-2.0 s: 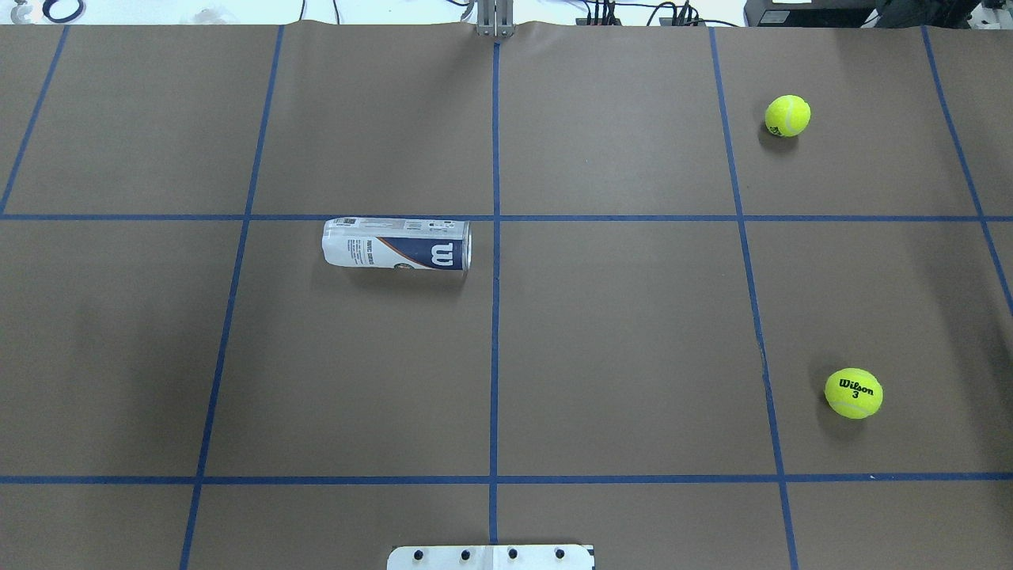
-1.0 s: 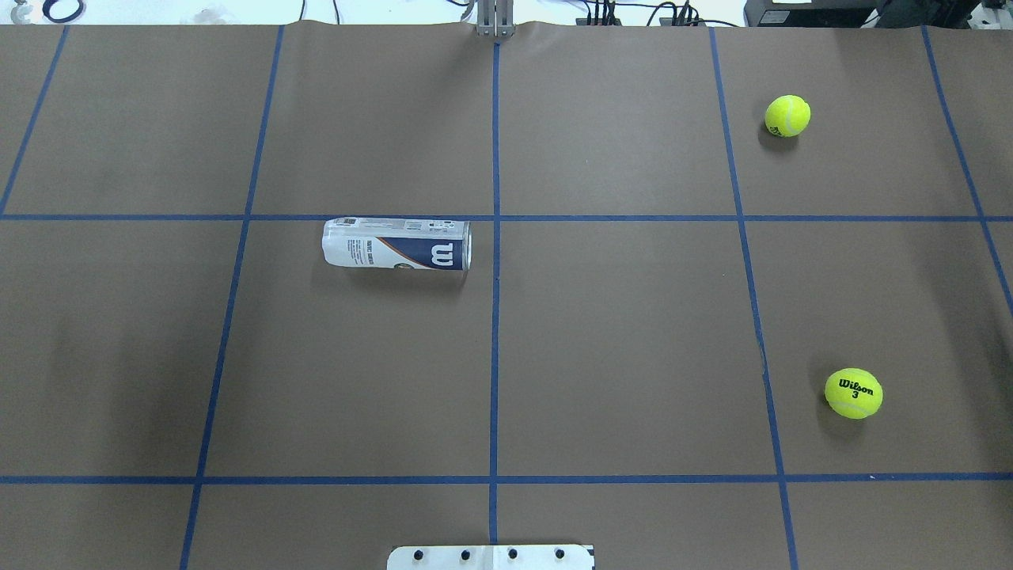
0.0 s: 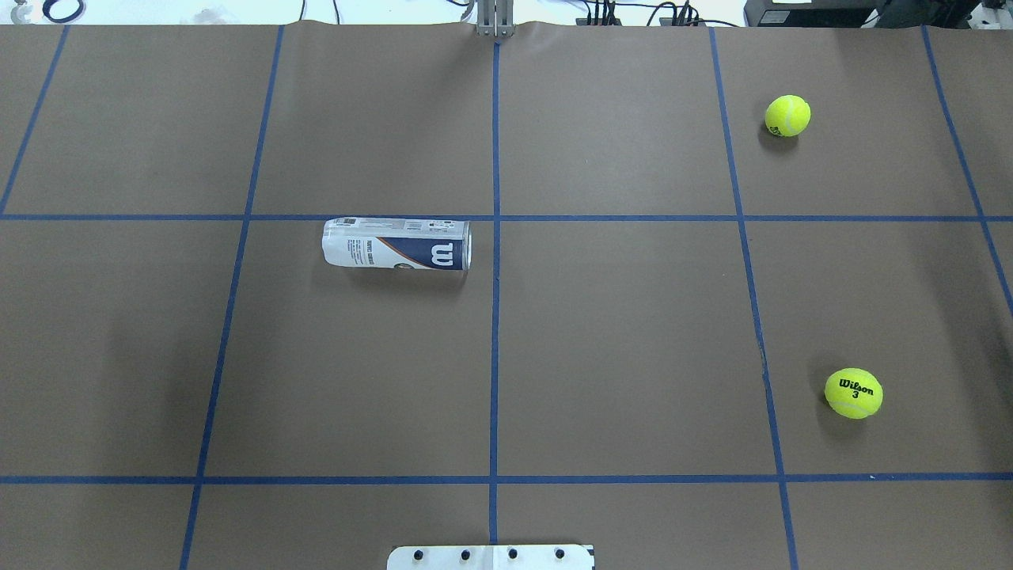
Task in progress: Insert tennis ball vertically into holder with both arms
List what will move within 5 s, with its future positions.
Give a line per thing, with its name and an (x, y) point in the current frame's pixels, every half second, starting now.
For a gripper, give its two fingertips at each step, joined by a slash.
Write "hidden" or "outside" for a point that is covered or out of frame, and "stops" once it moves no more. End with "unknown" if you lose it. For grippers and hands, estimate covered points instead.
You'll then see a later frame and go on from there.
robot's left gripper: outside (23, 135)/(64, 167) (237, 164)/(263, 205) (381, 175)/(397, 230) (441, 207)/(446, 266) (453, 211)/(448, 268) (465, 212)/(460, 268) (467, 204)/(462, 259) (467, 210)/(463, 264) stops

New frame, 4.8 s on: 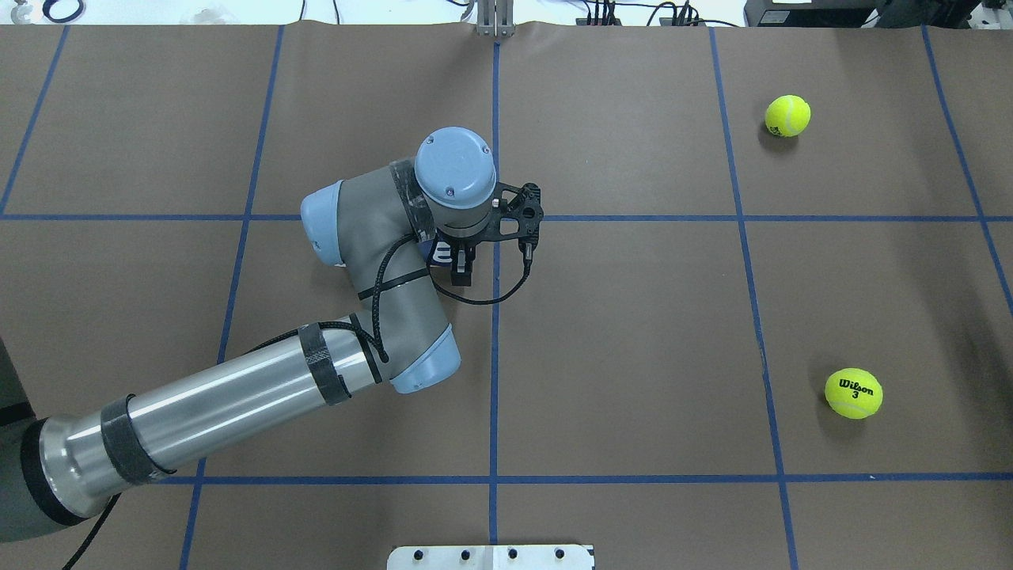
clear Wilson tennis ball can: (399, 244) (401, 242) (415, 225) (438, 198) (464, 175) (486, 170) (501, 183) (511, 207) (514, 227) (510, 231) (507, 234)
robot's left gripper: (466, 217)/(462, 270) (470, 219)/(466, 268) (476, 195)/(473, 241) (498, 139)/(505, 190) (500, 117)/(523, 167) (490, 83)/(524, 129) (497, 108)/(531, 154) (505, 151)/(539, 196) (507, 162)/(541, 207) (502, 167)/(535, 211) (499, 170)/(533, 214)
robot's right gripper: outside outside outside (999, 204)/outside (971, 192)/outside (930, 170)/(981, 163) (877, 133)/(929, 131) (840, 144)/(896, 147) (838, 249)/(896, 255) (830, 316)/(886, 326) (821, 357)/(878, 365)

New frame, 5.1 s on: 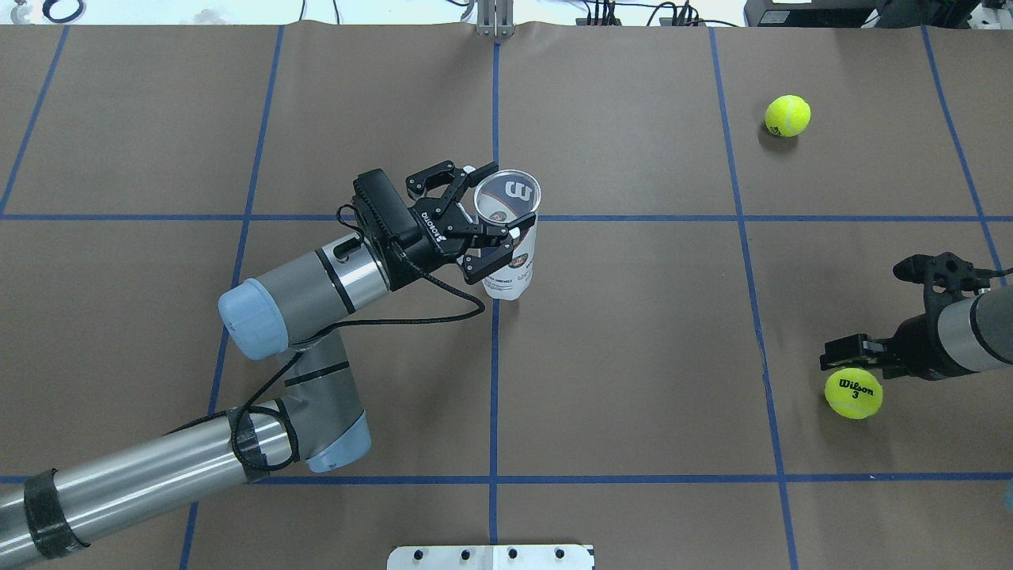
clear Wilson tennis ball can: (506, 234) (505, 234) (498, 240) (497, 248) (498, 254) (499, 260) (502, 267) (506, 273) (505, 276) (506, 284) (506, 287)
yellow Wilson tennis ball: (853, 393) (853, 393) (854, 394) (852, 392) (808, 339) (738, 269) (672, 221) (615, 212) (572, 218) (551, 223) (528, 233)
robot's left gripper: (499, 170)/(532, 215) (498, 170)/(531, 215) (491, 176)/(523, 220) (487, 191)/(519, 235) (486, 196)/(518, 240) (487, 198)/(519, 243) (494, 211)/(526, 258) (498, 217)/(529, 266) (497, 219)/(529, 270) (499, 230)/(533, 285) (503, 233)/(537, 289)
robot's right gripper: (823, 364)/(880, 372) (828, 387)/(887, 393) (828, 395)/(879, 400) (823, 392)/(864, 395) (778, 335)/(818, 342) (691, 244)/(736, 258) (633, 209)/(684, 225) (584, 209)/(636, 226) (537, 213)/(590, 231) (519, 219)/(572, 237) (496, 228)/(549, 246)

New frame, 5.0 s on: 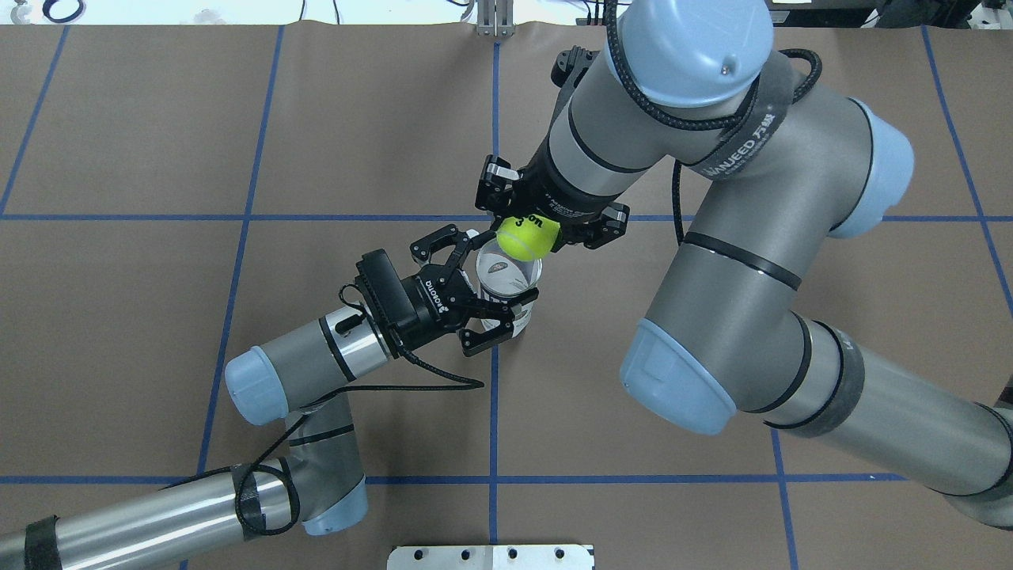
yellow Wilson tennis ball: (529, 233) (516, 244) (510, 260) (504, 285) stops
yellow Roland Garros tennis ball: hidden (787, 116) (787, 116) (787, 116) hidden (787, 116) (787, 116) (787, 116) (788, 115) (785, 105) (731, 108)
robot's right gripper: (497, 227)/(550, 245) (486, 239)/(539, 256) (483, 243)/(540, 260) (473, 244)/(547, 266) (547, 209)/(619, 231) (724, 119)/(788, 129) (776, 97)/(832, 104) (774, 107)/(828, 111) (767, 115)/(818, 118) (767, 107)/(804, 111) (719, 94)/(761, 105)

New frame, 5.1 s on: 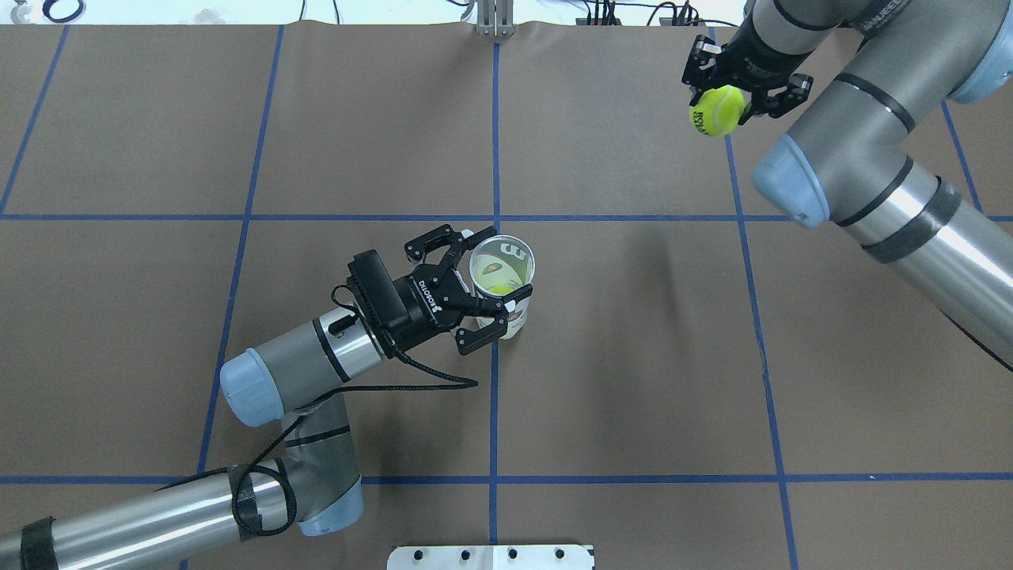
yellow Roland Garros tennis ball: (717, 109) (599, 171) (512, 212) (495, 236) (497, 250) (502, 267) (502, 283) stops
robot's left gripper: (498, 233)/(530, 285) (499, 233)/(532, 285) (500, 232)/(533, 285) (502, 232)/(535, 284) (499, 229)/(533, 280) (500, 229)/(534, 281) (499, 226)/(535, 281) (462, 203)/(501, 259) (373, 124)/(417, 167) (276, 60)/(327, 84) (173, 18)/(229, 30)
robot's right gripper: (691, 106)/(734, 122) (569, 157)/(613, 188) (483, 200)/(529, 232) (471, 224)/(518, 255) (475, 236)/(522, 267) (475, 235)/(539, 277) (483, 229)/(550, 273) (548, 187)/(612, 230) (644, 138)/(708, 176) (769, 114)/(837, 135) (826, 105)/(896, 120)

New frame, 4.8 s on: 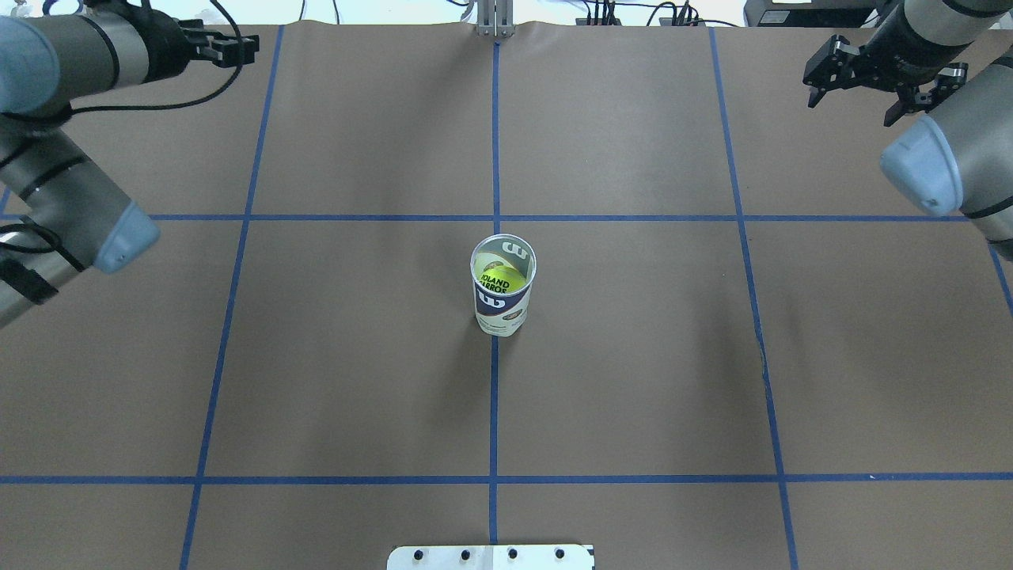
robot's left gripper: (204, 29)/(256, 44) (126, 6)/(188, 9) (61, 34)/(118, 30) outside/(40, 87) outside outside outside outside outside outside outside
robot's right gripper: (811, 106)/(880, 122) (872, 111)/(941, 122) (945, 122)/(1011, 130) (999, 141)/outside outside outside outside outside outside outside outside

